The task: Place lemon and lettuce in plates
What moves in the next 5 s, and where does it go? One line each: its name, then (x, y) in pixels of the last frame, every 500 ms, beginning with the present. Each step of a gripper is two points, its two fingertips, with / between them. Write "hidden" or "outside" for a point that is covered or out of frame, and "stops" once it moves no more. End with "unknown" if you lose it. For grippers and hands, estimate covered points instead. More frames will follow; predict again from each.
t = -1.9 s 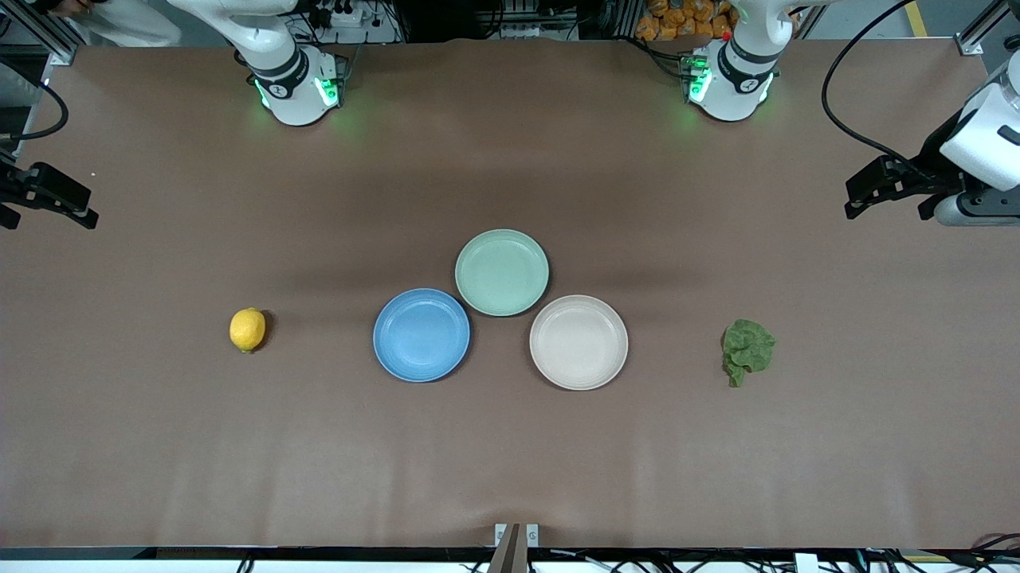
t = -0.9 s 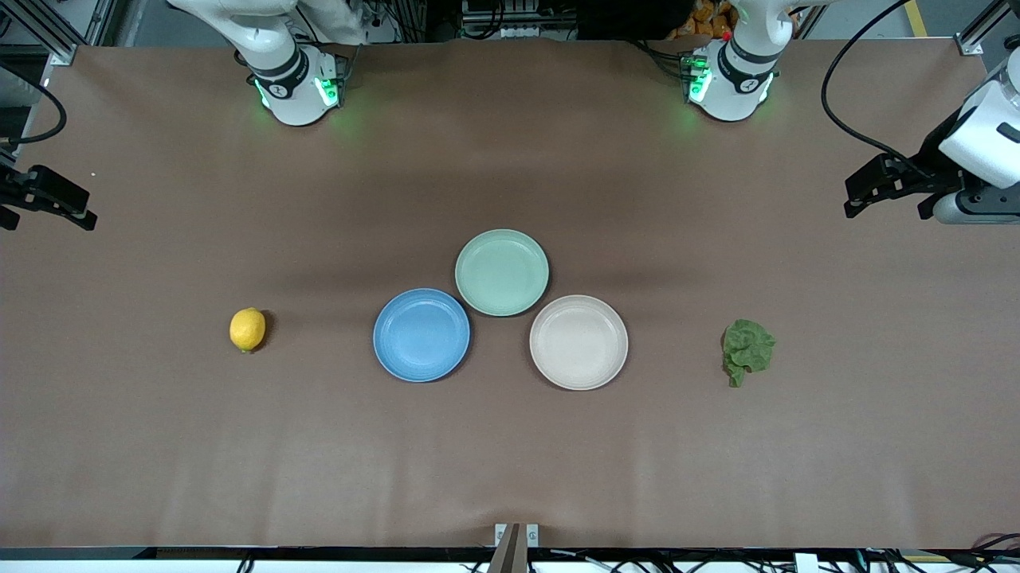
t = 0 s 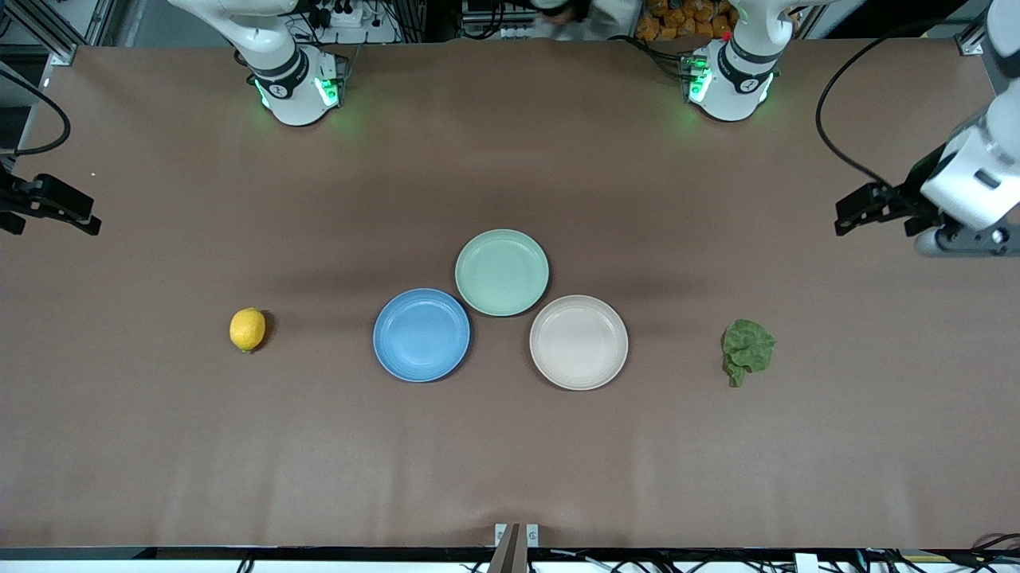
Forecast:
green lettuce leaf: (747, 350) (747, 350) (747, 350) (747, 350) (747, 350) (747, 350) (747, 351) (740, 353) (716, 356) (686, 357) (629, 339)
robot's left gripper: (839, 232)/(902, 231) (823, 287)/(879, 285) (796, 334)/(847, 332) (750, 346)/(798, 346) (730, 356)/(774, 357) (723, 358)/(766, 361) (727, 362)/(748, 363) (739, 365)/(741, 365) (725, 371)/(727, 371) (680, 362)/(682, 362) (631, 347)/(633, 347)
robot's right gripper: (26, 229)/(96, 229) (45, 243)/(111, 243) (63, 258)/(125, 258) (99, 278)/(155, 278) (141, 301)/(190, 302) (166, 317)/(210, 319) (191, 326)/(233, 328) (212, 326)/(253, 327) (221, 328)/(261, 329) (228, 331)/(267, 332) (240, 331)/(265, 331)

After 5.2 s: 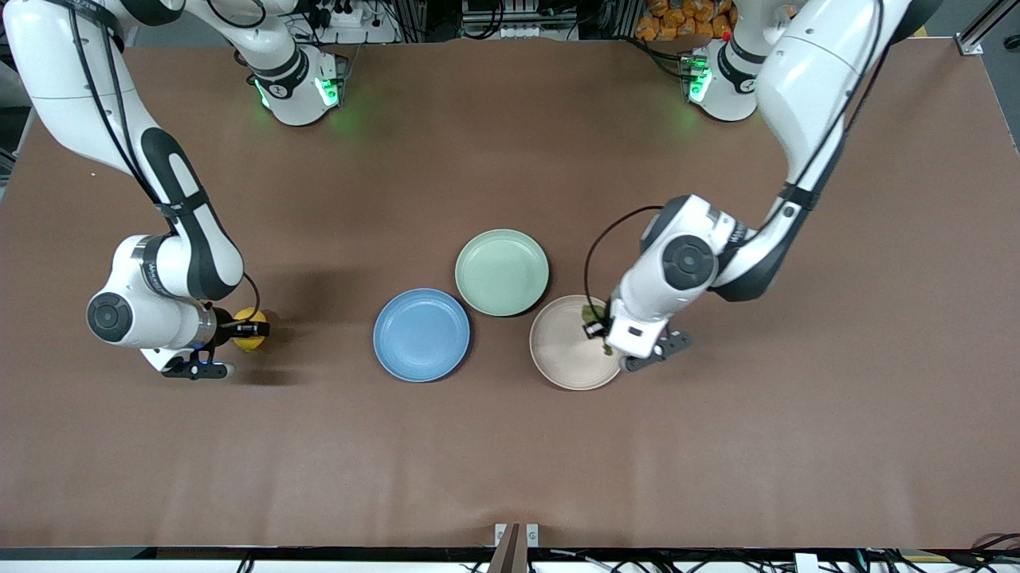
yellow lemon: (249, 329) (258, 330) (299, 333) (340, 336) (372, 337) (390, 336) (409, 335) stops
robot's left gripper: (600, 331)/(602, 330) (586, 333)/(604, 324) (607, 356)/(644, 334) (651, 359)/(690, 340) (678, 340)/(721, 324) (702, 292)/(747, 279) (725, 263)/(769, 248) (774, 266)/(819, 249) (817, 274)/(872, 262) (835, 242)/(897, 236) (862, 200)/(932, 197)
robot's right gripper: (240, 331)/(265, 331) (246, 333)/(272, 332) (273, 343)/(300, 342) (317, 343)/(345, 343) (370, 341)/(397, 339) (385, 337)/(411, 337) (400, 336)/(426, 337) (399, 335)/(435, 335) (392, 339)/(434, 339) (364, 337)/(409, 337) (309, 325)/(356, 324)

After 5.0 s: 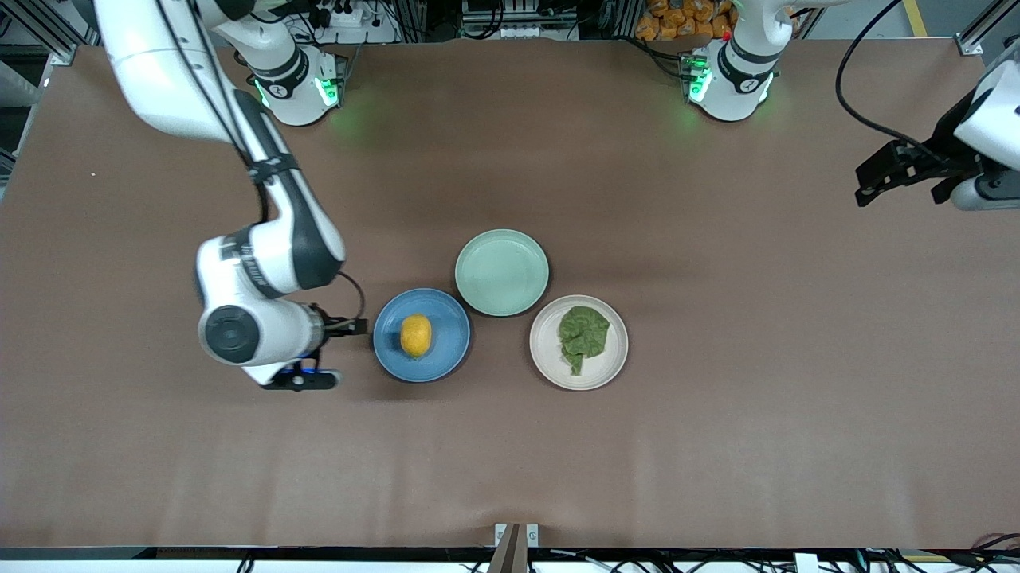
robot's left gripper: (861, 202)/(930, 199) (867, 199)/(937, 195) (862, 194)/(932, 191) (843, 185)/(913, 184) stops
robot's right gripper: (314, 326)/(360, 326) (250, 311)/(297, 315) (203, 309)/(255, 313) (159, 293)/(217, 298) (108, 287)/(170, 289) (65, 286)/(128, 287) (51, 284)/(118, 284) (23, 254)/(94, 254) (30, 228)/(99, 229) (13, 227)/(84, 228) (12, 213)/(84, 214)

